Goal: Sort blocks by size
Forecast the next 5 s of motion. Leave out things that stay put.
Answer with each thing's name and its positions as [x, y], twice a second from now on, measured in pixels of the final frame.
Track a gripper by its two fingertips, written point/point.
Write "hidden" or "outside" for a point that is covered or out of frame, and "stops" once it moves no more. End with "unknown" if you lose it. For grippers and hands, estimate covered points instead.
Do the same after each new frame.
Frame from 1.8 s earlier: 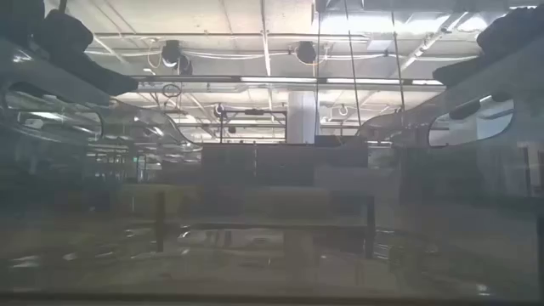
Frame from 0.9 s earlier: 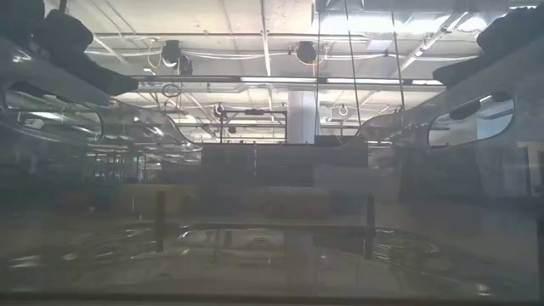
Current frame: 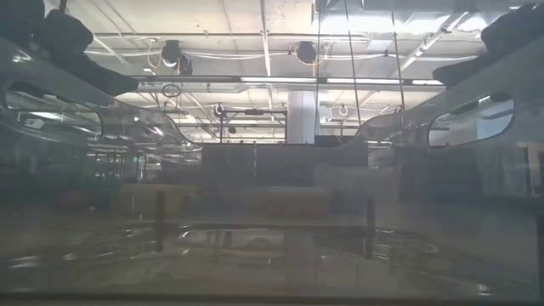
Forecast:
robot's left gripper: [136, 88]/[135, 87] [137, 88]/[135, 87] [139, 79]/[138, 77] [147, 64]/[147, 63] [159, 82]/[158, 76] [189, 95]/[191, 93] [217, 104]/[220, 104] [234, 80]/[237, 77] [237, 72]/[243, 67] [227, 86]/[234, 82] [212, 114]/[218, 110]
robot's right gripper: [437, 73]/[437, 73] [429, 76]/[429, 76] [412, 101]/[412, 102] [400, 103]/[399, 106] [376, 109]/[376, 112] [354, 148]/[352, 146] [347, 150]/[340, 146] [363, 187]/[354, 183] [353, 182]/[346, 176] [324, 161]/[319, 153] [335, 170]/[328, 162]

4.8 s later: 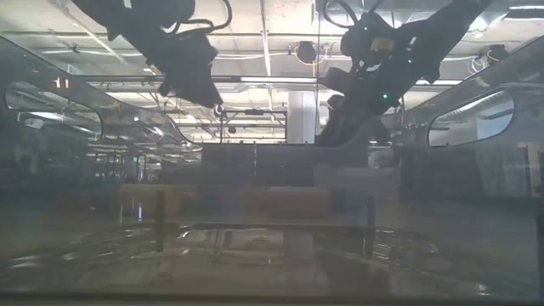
robot's left gripper: [213, 108]/[220, 105] [229, 121]/[233, 117] [244, 127]/[247, 125] [242, 134]/[245, 134] [241, 135]/[244, 135] [237, 140]/[239, 141] stops
robot's right gripper: [320, 158]/[316, 149] [352, 181]/[342, 174] [356, 186]/[344, 182] [355, 199]/[345, 194] [350, 200]/[344, 197] [338, 171]/[336, 170] [335, 148]/[336, 148] [347, 162]/[351, 162] [345, 182]/[350, 182] [343, 184]/[352, 184] [323, 141]/[327, 143]

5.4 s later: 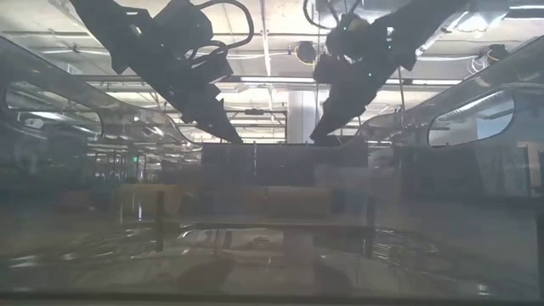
robot's left gripper: [236, 140]/[239, 141] [236, 140]/[239, 141] [236, 140]/[239, 141] [241, 132]/[243, 132] [238, 126]/[237, 124] [232, 129]/[231, 126] [231, 130]/[230, 126] [231, 130]/[230, 127] [225, 142]/[226, 141] [218, 153]/[220, 154] [198, 173]/[204, 175]
robot's right gripper: [313, 134]/[310, 137] [311, 173]/[304, 172] [309, 200]/[303, 195] [308, 197]/[306, 195] [319, 162]/[318, 162] [340, 148]/[342, 148] [363, 162]/[368, 162] [366, 186]/[371, 185] [357, 174]/[365, 173] [335, 146]/[341, 146] [321, 136]/[326, 138]

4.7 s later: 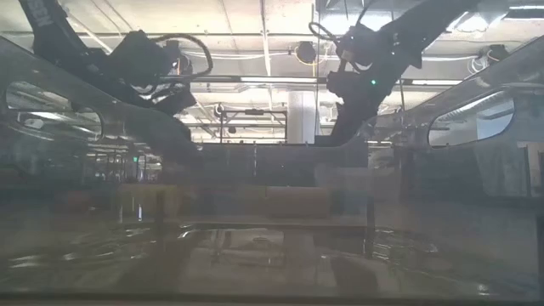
small yellow block: hidden hidden hidden hidden [252, 129] [255, 123] [260, 113] [271, 111] [292, 124] [314, 137] hidden
robot's left gripper: [205, 165]/[209, 167] [190, 180]/[197, 183] [192, 190]/[200, 194] [199, 193]/[203, 195] [240, 149]/[242, 143] [260, 121]/[260, 111] [263, 115]/[263, 103] [263, 115]/[263, 103] [262, 121]/[262, 107] [246, 152]/[249, 141] [242, 159]/[244, 149]
robot's right gripper: [328, 141]/[334, 143] [318, 133]/[323, 135] [312, 128]/[317, 131] [308, 125]/[310, 127] [289, 113]/[284, 107] [271, 111]/[259, 90] [263, 117]/[254, 98] [261, 112]/[255, 101] [272, 126]/[267, 116] [311, 138]/[309, 131] [337, 154]/[338, 152]

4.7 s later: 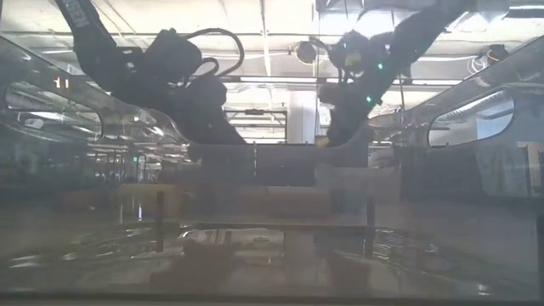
dark green block: hidden hidden hidden hidden hidden hidden hidden hidden [264, 130] [271, 116] [274, 102]
robot's left gripper: [243, 157]/[245, 147] [239, 162]/[242, 153] [233, 171]/[235, 163] [221, 174]/[223, 169] [228, 170]/[225, 174] [240, 184]/[236, 189] [255, 195]/[252, 199] [254, 193]/[254, 194] [264, 146]/[265, 139] [270, 125]/[272, 114] [277, 107]/[277, 95]
robot's right gripper: [326, 149]/[325, 145] [342, 164]/[344, 162] [341, 178]/[345, 175] [330, 148]/[335, 147] [311, 131]/[311, 132] [311, 129]/[310, 132] [314, 129]/[312, 133] [311, 138]/[309, 137] [295, 120]/[288, 112] [278, 96]/[270, 81] [274, 102]/[267, 88]

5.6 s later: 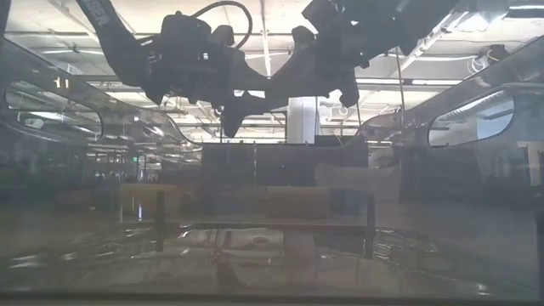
dark green block: [275, 95] [275, 98] [289, 111] [314, 133] hidden hidden hidden hidden hidden hidden hidden
robot's left gripper: [279, 99]/[278, 83] [279, 98]/[278, 82] [270, 106]/[269, 92] [257, 113]/[256, 100] [229, 133]/[230, 121] [222, 141]/[224, 131] [219, 142]/[220, 132] [221, 142]/[220, 137] [243, 152]/[238, 154] [259, 169]/[251, 172] [265, 187]/[250, 193]
robot's right gripper: [273, 97]/[268, 89] [276, 104]/[272, 94] [288, 119]/[283, 109] [317, 139]/[314, 132] [341, 152]/[341, 148] [354, 172]/[355, 170] [345, 170]/[349, 167] [339, 139]/[342, 139] [337, 127]/[336, 128] [346, 129]/[344, 131] [350, 129]/[347, 131]

